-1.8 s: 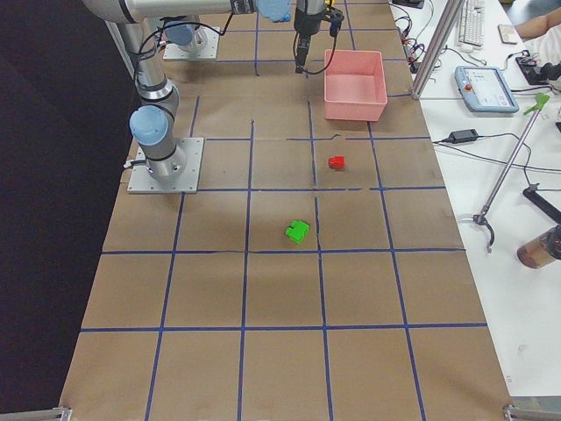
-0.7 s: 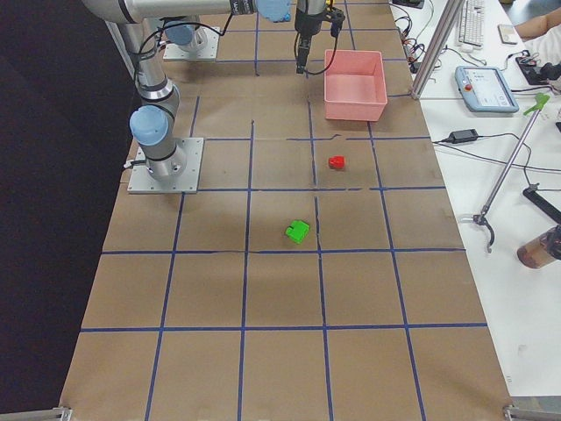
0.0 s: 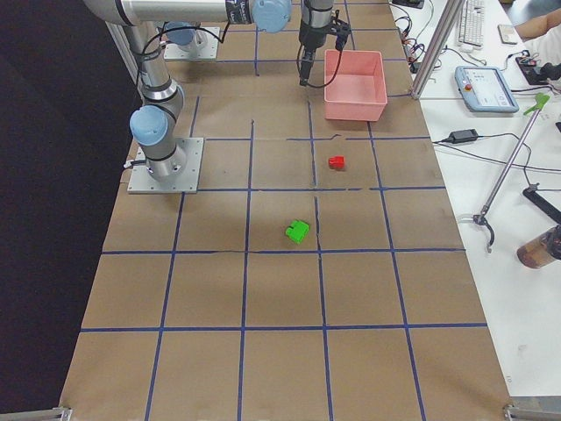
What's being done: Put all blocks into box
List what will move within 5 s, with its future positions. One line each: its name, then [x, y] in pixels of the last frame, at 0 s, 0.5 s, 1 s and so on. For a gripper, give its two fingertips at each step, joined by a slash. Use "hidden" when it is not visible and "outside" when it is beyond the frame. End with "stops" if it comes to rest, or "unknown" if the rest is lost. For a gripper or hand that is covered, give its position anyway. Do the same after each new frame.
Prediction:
blue block: hidden hidden hidden [280, 16] [280, 16] [281, 16] [281, 15] [282, 14] [287, 11] [311, 15] [338, 25]
robot's left gripper: outside outside outside outside outside/[289, 8] [283, 10]/[285, 18] [279, 14]/[281, 22] [280, 15]/[281, 22] [284, 12]/[285, 18] [309, 8]/[308, 13] [340, 24]/[337, 30]
robot's right gripper: [307, 67]/[303, 85] [310, 82]/[307, 102] [316, 103]/[312, 125] [328, 158]/[316, 180] [329, 184]/[312, 204] [320, 200]/[303, 219] [313, 215]/[297, 234] [306, 219]/[291, 237] [304, 221]/[290, 239] stops

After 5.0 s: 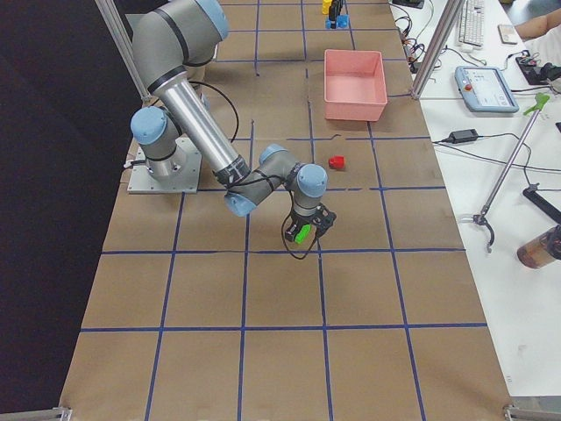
green block: [300, 232] [313, 215] [326, 184] [340, 130] [348, 105] [355, 80] [358, 72] [359, 86] [361, 99] stops
blue block: [337, 22] [343, 53] [346, 73] hidden hidden hidden [350, 86] stops
robot's left gripper: [338, 22]/[335, 28] [348, 43]/[348, 50] [347, 65]/[347, 69] [348, 48]/[347, 57] [340, 6]/[343, 16] outside outside outside/[332, 4] [325, 5]/[327, 11] [327, 3]/[328, 7] [336, 4]/[336, 8]
robot's right gripper: [302, 226]/[292, 239] [313, 218]/[302, 232] [329, 179]/[320, 194] [341, 123]/[335, 138] [341, 80]/[335, 93] [351, 59]/[346, 71] [359, 68]/[358, 80] [359, 78]/[361, 90] [362, 75]/[365, 91] [358, 69]/[359, 85] [354, 83]/[354, 100]

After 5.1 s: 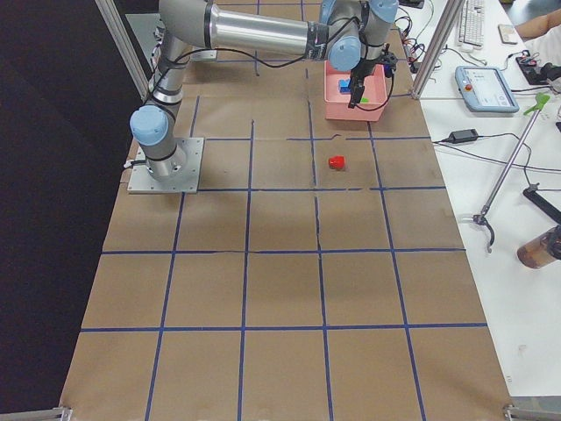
red block: [337, 162] [337, 162] [337, 162] [337, 162] [337, 162] [342, 154] [345, 136] [346, 104] [349, 76] [350, 80] [350, 94]
robot's left gripper: [339, 8]/[339, 12] [341, 44]/[338, 48] [342, 65]/[338, 70] [346, 47]/[338, 60] [338, 10]/[330, 23] outside/[309, 3] outside outside outside stops
robot's right gripper: [351, 88]/[351, 106] [348, 110]/[348, 128] [346, 138]/[345, 157] [339, 149]/[337, 166] [333, 155]/[332, 169] [335, 157]/[334, 164] [341, 137]/[340, 144] [340, 99]/[339, 106] [343, 68]/[342, 74] [350, 74]/[350, 80] [360, 68]/[359, 82]

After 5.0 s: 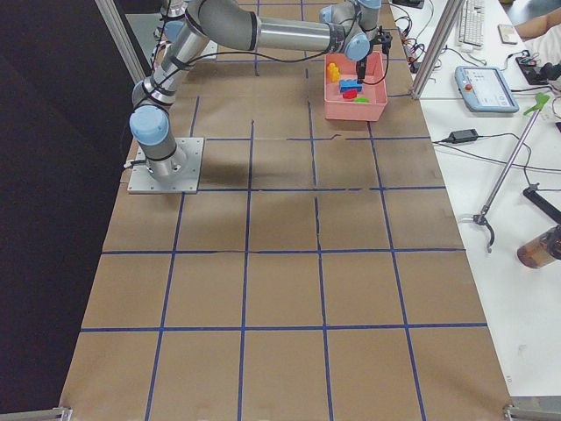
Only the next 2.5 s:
robot's right gripper: [359, 69]/[359, 83] [360, 61]/[359, 77] [348, 60]/[344, 75] [339, 56]/[335, 72] [316, 64]/[312, 81] [313, 61]/[310, 79]

